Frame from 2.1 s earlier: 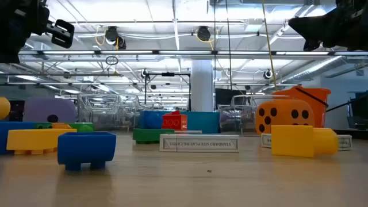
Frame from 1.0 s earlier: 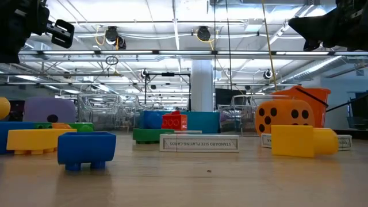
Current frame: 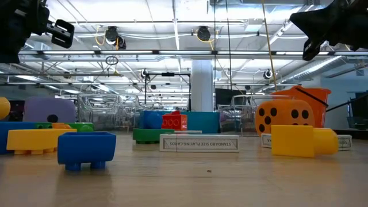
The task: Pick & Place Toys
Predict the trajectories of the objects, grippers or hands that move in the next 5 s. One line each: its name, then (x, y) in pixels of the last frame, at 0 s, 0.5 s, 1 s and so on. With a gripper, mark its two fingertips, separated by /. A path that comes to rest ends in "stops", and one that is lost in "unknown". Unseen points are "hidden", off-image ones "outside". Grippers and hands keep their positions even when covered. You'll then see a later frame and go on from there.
robot's left gripper: outside outside (93, 22)/(91, 18) (91, 33)/(88, 29) (101, 46)/(99, 44) (104, 23)/(101, 20) (108, 16)/(106, 13) (109, 26)/(106, 24) (122, 47)/(120, 46) (121, 48)/(117, 45) (120, 40)/(109, 28)
robot's right gripper: (291, 21)/(290, 21) (273, 45)/(272, 46) (234, 49)/(234, 49) (223, 55)/(223, 55) (223, 55)/(223, 55) (223, 55)/(223, 55) (223, 55)/(223, 55) (222, 46)/(222, 46) (222, 43)/(222, 49) (224, 38)/(221, 50) (224, 42)/(222, 52)

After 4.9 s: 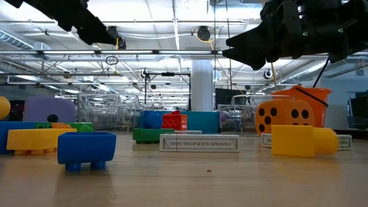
red toy block: (173, 118) (173, 118) (173, 118) (173, 118) (173, 118) (173, 118) (172, 119) (171, 120) (170, 113) (172, 61) (176, 45)
robot's left gripper: (117, 41)/(107, 28) (133, 68)/(126, 66) (127, 38)/(122, 34) (105, 48)/(99, 42) (109, 67)/(103, 67) (120, 57)/(115, 58) (122, 58)/(119, 59) (122, 60)/(120, 61) (122, 60)/(120, 62) (125, 56)/(124, 55) (152, 36)/(150, 30)
robot's right gripper: (224, 42)/(222, 53) (220, 40)/(219, 51) (188, 46)/(190, 54) (175, 81)/(180, 87) (174, 101)/(181, 105) (176, 108)/(183, 110) (172, 115)/(180, 117) (177, 116)/(179, 117) (171, 104)/(171, 104) (178, 51)/(178, 51) (180, 37)/(180, 37)

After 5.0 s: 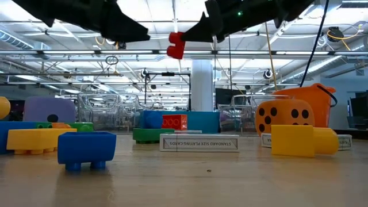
red toy block: (176, 45) (171, 39) (168, 29) (167, 27) (166, 27) (165, 28) (162, 35) (156, 49) (156, 61) (173, 72) (178, 89)
robot's left gripper: (152, 36)/(150, 30) (160, 26)/(160, 23) (163, 24)/(161, 18) (170, 30)/(171, 24) (177, 34)/(178, 30) (177, 36)/(177, 34) (163, 31)/(163, 30) (152, 47)/(153, 47) (160, 69)/(161, 69) (178, 74)/(179, 75) (179, 96)/(180, 97)
robot's right gripper: (180, 37)/(180, 37) (177, 29)/(177, 29) (175, 20)/(175, 20) (175, 17)/(175, 17) (175, 18)/(175, 18) (175, 19)/(175, 20) (174, 19)/(176, 24) (180, 41)/(181, 47) (190, 56)/(190, 61) (192, 62)/(193, 64) (210, 65)/(212, 64)

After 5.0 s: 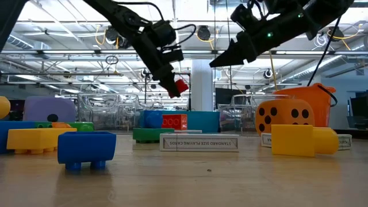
red toy block: (178, 89) (175, 103) (174, 102) (173, 107) (170, 113) hidden hidden hidden hidden hidden hidden
robot's left gripper: (179, 96)/(180, 97) (175, 111)/(175, 112) (173, 108)/(173, 110) (172, 115)/(172, 117) (167, 120)/(167, 123) (166, 120)/(166, 122) (167, 117)/(167, 121) (181, 92)/(182, 91) (163, 61)/(163, 58) (119, 32)/(113, 26) (93, 26)/(85, 21)
robot's right gripper: (210, 65)/(212, 64) (210, 66)/(214, 65) (208, 62)/(212, 61) (209, 62)/(212, 61) (208, 61)/(212, 60) (208, 62)/(213, 61) (209, 64)/(213, 63) (210, 67)/(215, 67) (216, 64)/(220, 66) (214, 42)/(213, 47) (214, 38)/(213, 46)

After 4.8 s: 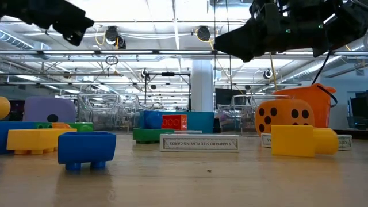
blue single-stud block: (151, 120) (151, 120) (151, 120) (151, 120) (151, 120) (151, 120) (151, 120) (152, 120) (153, 120) (153, 120) (159, 115)
robot's left gripper: (94, 23)/(86, 15) (92, 32)/(83, 29) (107, 39)/(99, 37) (120, 57)/(108, 48) (134, 68)/(122, 60) (138, 88)/(133, 81) (140, 92)/(134, 86) (155, 106)/(152, 104) (154, 116)/(153, 114) (152, 119)/(151, 117) (151, 117)/(151, 117)
robot's right gripper: (214, 39)/(213, 45) (215, 34)/(214, 44) (216, 34)/(215, 43) (227, 30)/(223, 43) (235, 20)/(230, 32) (232, 27)/(228, 38) (232, 27)/(228, 39) (233, 31)/(229, 42) stops

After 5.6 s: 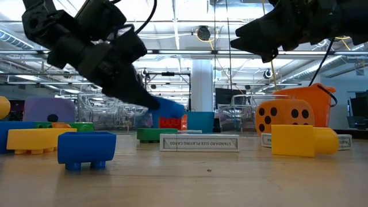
blue single-stud block: (166, 108) (186, 77) (192, 59) (196, 48) (198, 47) (199, 48) (201, 51) (204, 49) (201, 63) (198, 77) (195, 87)
robot's left gripper: (159, 103)/(159, 103) (178, 73)/(178, 72) (185, 48)/(185, 47) (188, 39)/(188, 37) (190, 36)/(189, 33) (190, 37)/(187, 29) (191, 45)/(183, 23) (181, 60)/(175, 44) (150, 53)/(147, 45) (136, 54)/(130, 47) (126, 73)/(118, 66)
robot's right gripper: (233, 33)/(229, 43) (232, 23)/(225, 32) (196, 44)/(194, 39) (189, 52)/(191, 45) (190, 52)/(192, 46) (190, 51)/(193, 47) (192, 52)/(195, 47) (197, 50)/(200, 45) (199, 48)/(202, 43) (191, 62)/(192, 62) (195, 96)/(195, 96)

